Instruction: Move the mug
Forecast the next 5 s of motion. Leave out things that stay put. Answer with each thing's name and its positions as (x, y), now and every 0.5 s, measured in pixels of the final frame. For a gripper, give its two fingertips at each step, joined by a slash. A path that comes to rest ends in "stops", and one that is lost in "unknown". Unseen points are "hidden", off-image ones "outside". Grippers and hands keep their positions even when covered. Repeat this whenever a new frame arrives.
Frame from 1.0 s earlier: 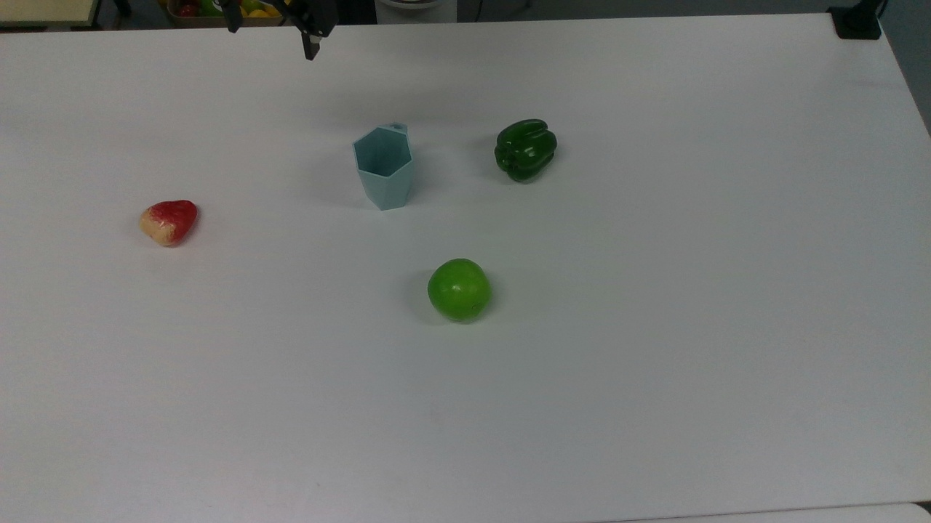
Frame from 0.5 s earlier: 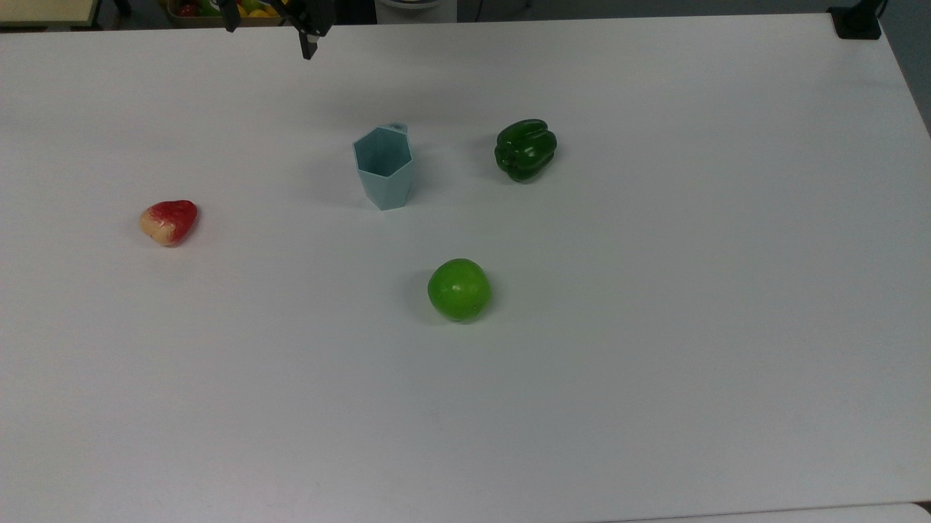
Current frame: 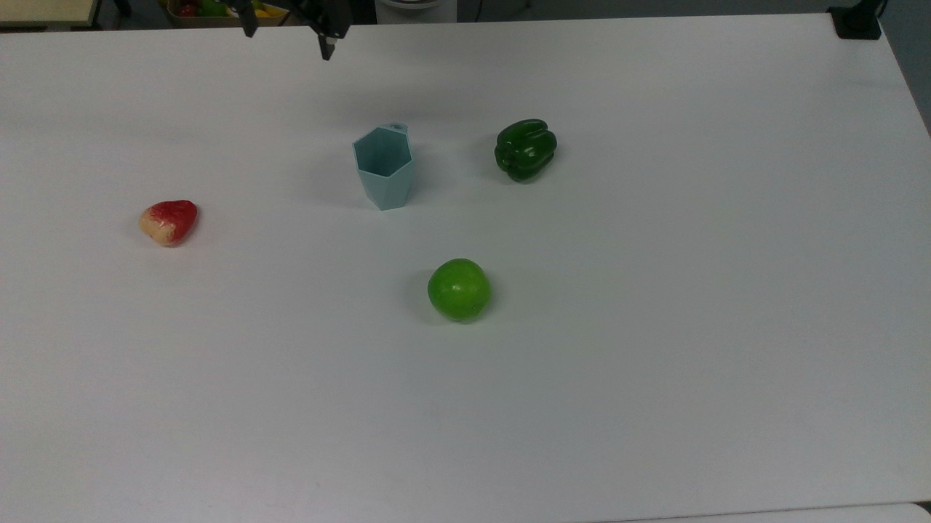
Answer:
light blue hexagonal mug: (384, 166) (384, 166) (384, 166) (384, 166) (384, 166) (384, 166) (381, 170) (383, 165) (482, 187) (531, 214) (534, 221)
black robot gripper: (250, 36)/(326, 60) (324, 64)/(395, 79) (355, 98)/(419, 113) (365, 111)/(421, 125) (373, 126)/(416, 142) (385, 135)/(411, 149) (391, 139)/(406, 146) (393, 129)/(409, 137) (477, 146)/(495, 152) (523, 179)/(543, 183) (508, 183)/(551, 192)

